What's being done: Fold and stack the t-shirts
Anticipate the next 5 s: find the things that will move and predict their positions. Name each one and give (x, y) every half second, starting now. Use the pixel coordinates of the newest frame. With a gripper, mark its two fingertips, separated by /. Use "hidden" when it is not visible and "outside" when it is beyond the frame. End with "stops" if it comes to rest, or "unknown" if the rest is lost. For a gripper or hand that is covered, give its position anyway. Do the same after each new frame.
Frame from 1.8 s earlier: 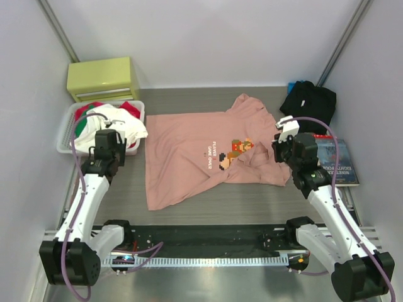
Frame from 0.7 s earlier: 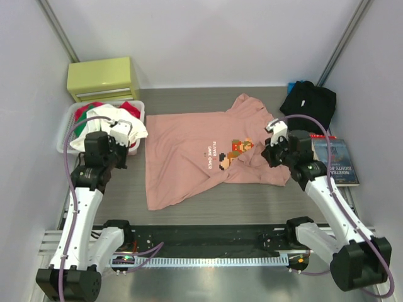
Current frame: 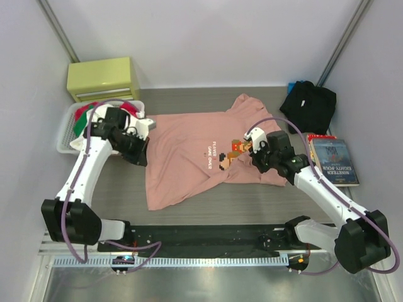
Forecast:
robot's left gripper: (148, 164)/(148, 164) (160, 165)/(160, 165) (166, 164)/(166, 164) (164, 171)/(164, 172) (157, 177)/(162, 185) (168, 185)/(173, 195) (170, 197)/(173, 207) (170, 196)/(173, 205) (171, 198)/(172, 202) (169, 193)/(169, 193) (165, 183)/(165, 183)

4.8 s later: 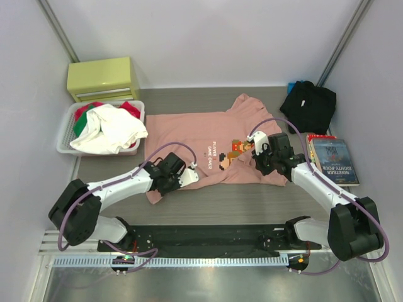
robot's left gripper: (166, 187)/(166, 187) (167, 172)/(167, 172) (170, 166)/(170, 166) (162, 165)/(162, 165) (161, 158)/(165, 165) (155, 149)/(161, 157) (143, 176)/(149, 184) (149, 176)/(156, 185) (153, 176)/(157, 181) (154, 170)/(154, 171) (154, 157)/(154, 157)

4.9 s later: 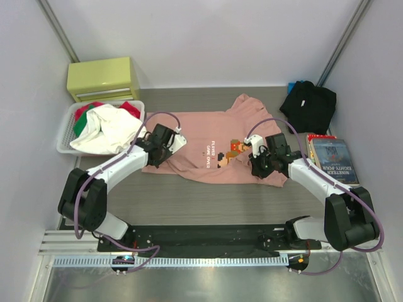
white t-shirt: (108, 129) (108, 129) (108, 129) (109, 129) (111, 126) (114, 122) stops
robot's left gripper: (155, 159)/(155, 159) (145, 156)/(145, 156) (141, 157)/(141, 157) (145, 143)/(146, 144) (145, 141)/(152, 148) (133, 135)/(143, 141) (128, 140)/(138, 146) (124, 148)/(135, 154) (125, 149)/(136, 155) (126, 151)/(136, 157) (127, 154)/(137, 160)
robot's right gripper: (253, 173)/(253, 173) (253, 173)/(253, 173) (252, 174)/(252, 174) (252, 174)/(253, 173) (249, 177)/(256, 171) (254, 165)/(264, 157) (257, 166)/(266, 161) (253, 159)/(263, 155) (263, 159)/(272, 156) (265, 159)/(265, 159) (268, 147)/(268, 147)

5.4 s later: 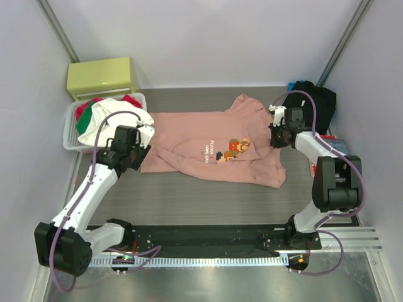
robot's left gripper: (127, 155)/(137, 160) (128, 155)/(138, 161) (130, 157)/(139, 163) (151, 157)/(156, 161) (163, 147)/(170, 153) (128, 135)/(128, 135) (147, 132)/(147, 132) (166, 132)/(166, 132) (169, 139)/(169, 139) (169, 145)/(169, 145) (168, 148)/(168, 148)
robot's right gripper: (273, 144)/(273, 144) (279, 136)/(287, 135) (278, 142)/(292, 140) (276, 150)/(286, 150) (276, 154)/(284, 153) (280, 153)/(280, 153) (266, 142)/(266, 142) (253, 133)/(253, 133) (251, 138)/(251, 138) (250, 140)/(250, 140) (250, 146)/(250, 146)

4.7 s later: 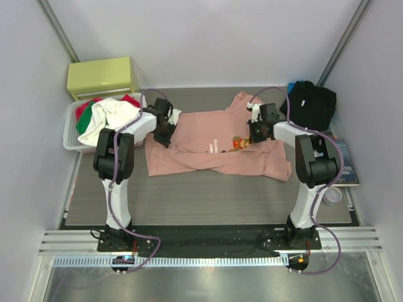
pink printed t-shirt: (220, 140) (220, 149) (222, 161) stops
white laundry basket of clothes: (105, 123) (105, 123) (105, 123) (105, 123) (105, 123) (105, 123) (105, 123) (105, 123) (109, 123) (119, 124) (120, 124)
white t-shirt: (115, 122) (115, 122) (115, 122) (115, 122) (115, 122) (115, 122) (115, 122) (116, 122) (122, 122) (135, 120) (137, 120)
robot's left gripper: (168, 147)/(168, 147) (168, 153)/(168, 153) (169, 164)/(169, 164) (168, 170)/(168, 170) (160, 155)/(160, 155) (129, 140)/(130, 140) (113, 134)/(114, 134) (123, 130)/(123, 130) (132, 132)/(132, 132) (150, 127)/(150, 127) (149, 127)/(149, 127)
robot's right gripper: (250, 141)/(250, 141) (251, 151)/(251, 151) (254, 165)/(254, 165) (255, 167)/(255, 167) (258, 154)/(258, 154) (269, 145)/(269, 145) (260, 131)/(260, 131) (257, 132)/(257, 132) (256, 135)/(256, 135) (256, 139)/(256, 139) (255, 141)/(255, 141)

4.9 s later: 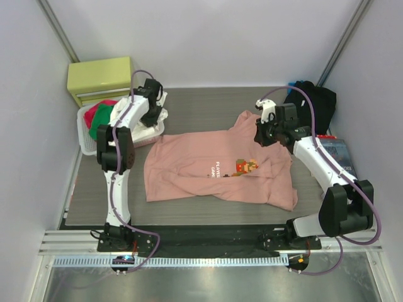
white laundry basket of clothes: (120, 124) (120, 124) (135, 122) (140, 121) (140, 121) (140, 121) (148, 116) (160, 110) (170, 107) (177, 104) (179, 103)
white t-shirt: (137, 120) (137, 120) (151, 117) (156, 116) (156, 116) (157, 116) (165, 113) (175, 108) (184, 103) (190, 99) (192, 98)
robot's left gripper: (150, 127)/(150, 127) (150, 126)/(150, 126) (164, 118)/(164, 118) (169, 115)/(169, 115) (144, 115)/(144, 115) (140, 133)/(140, 133) (143, 134)/(143, 134) (173, 119)/(173, 119) (172, 115)/(172, 115) (144, 126)/(144, 126) (133, 113)/(133, 113)
robot's right gripper: (255, 139)/(255, 139) (254, 141)/(254, 141) (254, 143)/(254, 143) (253, 145)/(253, 145) (253, 145)/(253, 145) (253, 148)/(253, 148) (253, 148)/(253, 148) (252, 150)/(252, 150) (252, 155)/(252, 155) stops

